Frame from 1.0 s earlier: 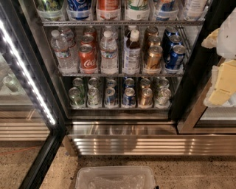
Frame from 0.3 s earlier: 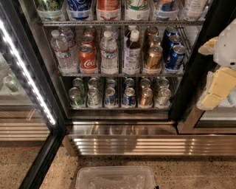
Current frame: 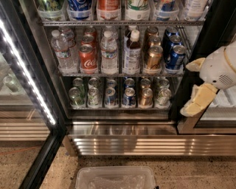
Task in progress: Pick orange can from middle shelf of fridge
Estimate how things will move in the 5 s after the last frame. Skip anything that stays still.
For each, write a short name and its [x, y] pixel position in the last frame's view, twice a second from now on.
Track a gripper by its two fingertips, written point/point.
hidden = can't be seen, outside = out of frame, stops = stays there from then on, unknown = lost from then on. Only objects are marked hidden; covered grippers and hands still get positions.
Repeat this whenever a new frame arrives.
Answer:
robot gripper with yellow fingers: [186, 66]/[181, 113] [170, 69]/[162, 106] [169, 71]/[161, 107] [169, 65]/[158, 100] [168, 58]/[156, 92] [166, 59]/[153, 90] [163, 57]/[149, 87] [162, 52]/[149, 80] [160, 50]/[147, 73] [155, 50]/[143, 71] [154, 50]/[143, 69]

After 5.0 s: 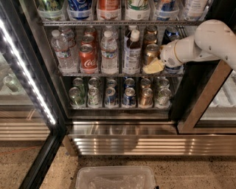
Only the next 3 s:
orange can: [151, 57] [151, 57] [151, 57] [151, 56] [151, 55] [161, 54] [182, 48]
orange can: [149, 47] [148, 47] [149, 47] [150, 48] [151, 50] [152, 53] [153, 59]
orange can: [150, 38] [149, 37] [150, 37] [150, 38] [149, 40] [150, 43] [151, 49]
robot gripper with yellow fingers: [154, 50]/[143, 69] [150, 52]/[143, 65] [150, 52]/[144, 65] [152, 50]/[145, 63] [152, 47]/[144, 61] [161, 43]/[150, 60] [181, 35]/[168, 55]

